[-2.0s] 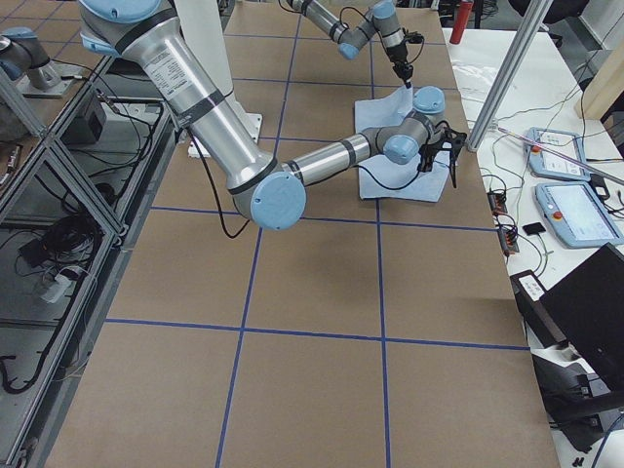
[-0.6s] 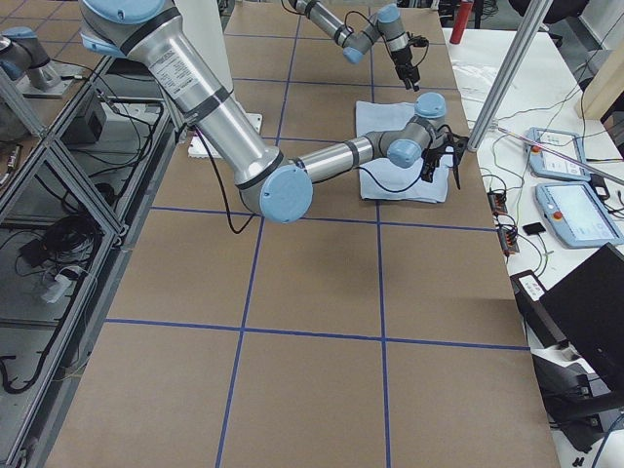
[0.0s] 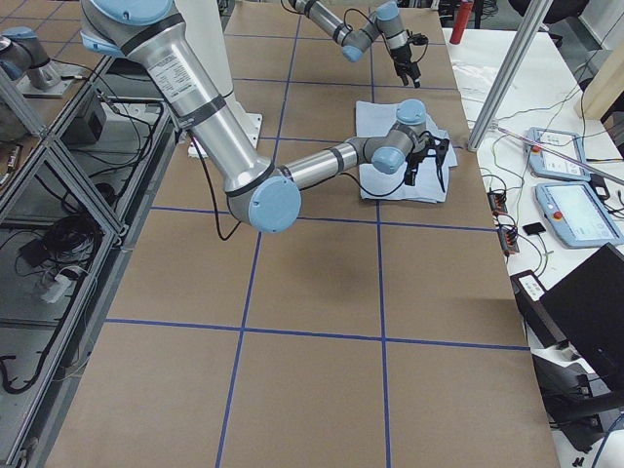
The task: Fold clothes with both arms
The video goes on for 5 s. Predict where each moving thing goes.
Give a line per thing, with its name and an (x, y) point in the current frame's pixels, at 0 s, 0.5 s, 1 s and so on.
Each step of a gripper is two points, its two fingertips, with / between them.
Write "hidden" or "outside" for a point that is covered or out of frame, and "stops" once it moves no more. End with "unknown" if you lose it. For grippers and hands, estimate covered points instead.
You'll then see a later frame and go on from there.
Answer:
light blue shirt: (404, 152) (404, 152) (404, 152) (404, 152) (404, 152) (404, 152) (388, 164) (371, 177) (338, 183) (300, 187) (280, 189)
robot's left gripper: (407, 86)/(417, 88) (407, 84)/(417, 86) (407, 84)/(417, 85) (406, 84)/(416, 85) (406, 84)/(416, 85) (406, 83)/(416, 85) (406, 82)/(416, 83) (405, 81)/(415, 83) (403, 83)/(413, 84) (398, 83)/(408, 84) (385, 92)/(394, 93)
robot's right gripper: (412, 164)/(406, 185) (385, 175)/(379, 195) (375, 181)/(369, 201) (374, 184)/(367, 204) (371, 191)/(367, 203) (369, 195)/(369, 195) (359, 196)/(359, 196) (309, 192)/(309, 192) (240, 166)/(240, 166) (212, 155)/(212, 162) (249, 135)/(248, 158)

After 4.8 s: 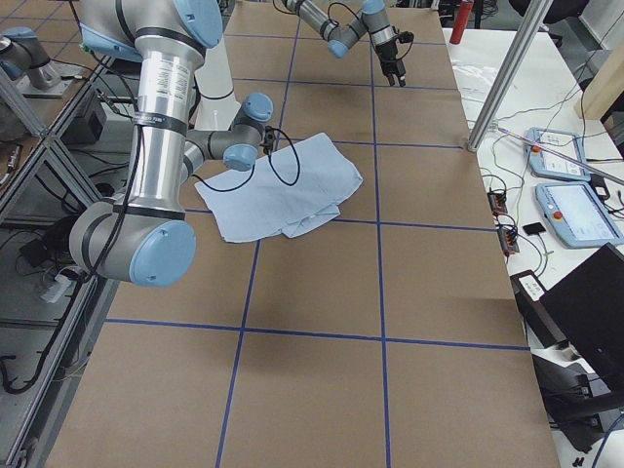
light blue shirt: (280, 189) (281, 189) (281, 189) (281, 189) (281, 189) (281, 189) (281, 189) (288, 185) (301, 178) (319, 169) (340, 160)
robot's left gripper: (394, 86)/(404, 87) (363, 105)/(371, 106) (325, 121)/(333, 126) (320, 130)/(327, 136) (319, 133)/(327, 139) (317, 135)/(323, 141) (317, 138)/(321, 142) (319, 139)/(319, 140) (343, 129)/(343, 129) (376, 124)/(376, 125) (397, 126)/(397, 126)
robot's right gripper: (226, 147)/(225, 163) (280, 125)/(278, 150) (309, 119)/(307, 145) (313, 120)/(310, 146) (314, 120)/(312, 146) (315, 120)/(313, 146) (315, 120)/(313, 146) (317, 120)/(314, 146) (319, 121)/(316, 147) (324, 125)/(321, 151) (326, 129)/(323, 155)

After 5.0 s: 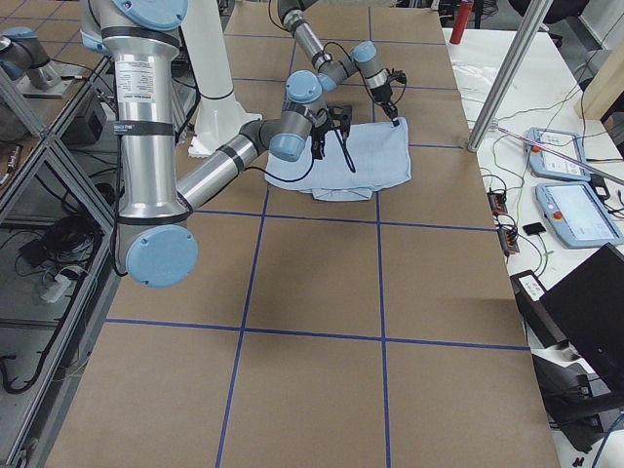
light blue shirt: (342, 159) (349, 157) (355, 155) stops
robot's left gripper: (398, 126)/(398, 126) (407, 129)/(407, 129) (414, 123)/(414, 123) (415, 121)/(417, 122) (413, 116)/(419, 121) (402, 109)/(409, 115) (358, 96)/(364, 101) (313, 104)/(321, 108) (288, 115)/(296, 120) (287, 118)/(295, 124) (291, 119)/(298, 124)

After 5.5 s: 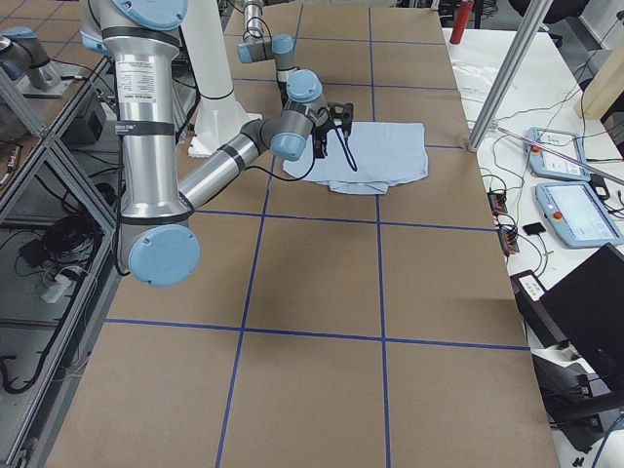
robot's right gripper: (328, 129)/(325, 155) (328, 129)/(325, 155) (328, 129)/(325, 155) (327, 132)/(322, 157) (319, 135)/(310, 156) (307, 134)/(296, 151) (303, 147)/(291, 161) (298, 153)/(286, 166) (297, 155)/(284, 168) (295, 160)/(282, 172) (292, 160)/(280, 173)

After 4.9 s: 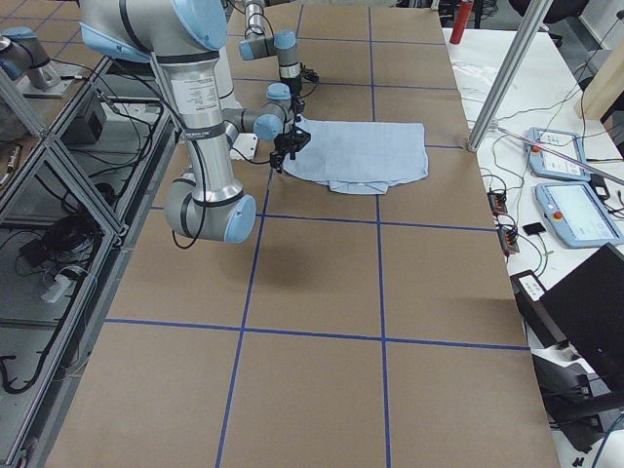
light blue shirt: (359, 155) (359, 155) (359, 155) (359, 155) (359, 155) (359, 155) (359, 155) (358, 153) (356, 150) (349, 147) (337, 145)
robot's left gripper: (299, 122)/(299, 122) (299, 122)/(299, 122) (299, 122)/(299, 122) (299, 122)/(300, 122) (299, 122)/(300, 122) (299, 122)/(300, 122) (300, 122)/(300, 122) (301, 120)/(301, 120) (299, 108)/(299, 108) (293, 101)/(294, 101) (283, 90)/(283, 90)
robot's right gripper: (293, 160)/(280, 173) (290, 160)/(278, 173) (290, 159)/(279, 171) (290, 161)/(280, 171) (290, 162)/(281, 171) (289, 164)/(283, 170) (289, 165)/(289, 165) (292, 159)/(292, 160) (297, 143)/(296, 143) (290, 127)/(290, 127) (277, 117)/(277, 117)

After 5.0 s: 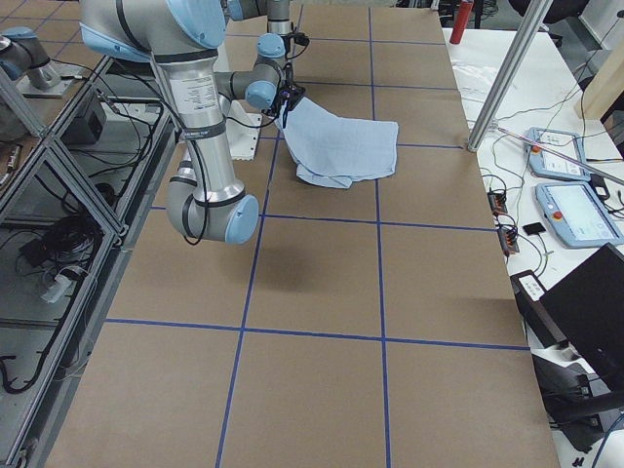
light blue shirt: (336, 144) (341, 146) (345, 148) (349, 149) (352, 151) stops
robot's left gripper: (282, 89)/(282, 89) (293, 93)/(293, 93) (326, 97)/(326, 97) (359, 107)/(359, 107) (374, 108)/(375, 108) (382, 114)/(382, 114) (384, 118)/(384, 118) (385, 119)/(385, 119) (386, 118)/(388, 118) (393, 101)/(406, 102) (390, 92)/(402, 93)
robot's right gripper: (277, 117)/(276, 117) (293, 128)/(293, 128) (319, 134)/(319, 134) (347, 138)/(347, 138) (367, 139)/(367, 139) (379, 148)/(379, 148) (381, 153)/(381, 154) (382, 156)/(382, 156) (383, 155)/(382, 156) (391, 145)/(383, 157) (378, 135)/(371, 152)

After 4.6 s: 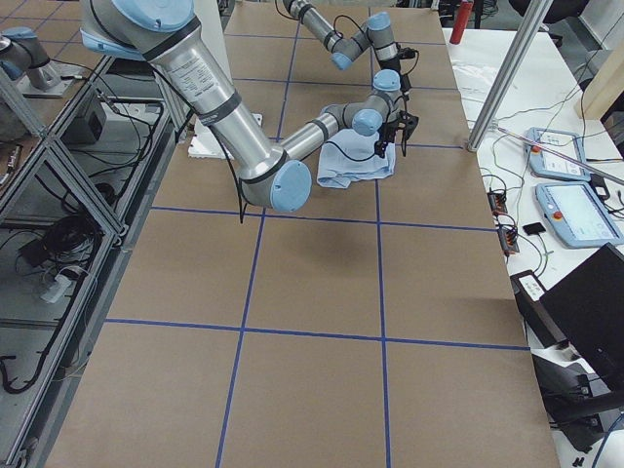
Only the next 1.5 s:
robot's left gripper: (393, 100)/(406, 101) (389, 88)/(401, 89) (388, 82)/(398, 83) (388, 81)/(398, 82)
robot's right gripper: (391, 140)/(381, 157) (373, 134)/(368, 152) (369, 139)/(370, 155) (377, 143)/(379, 157)

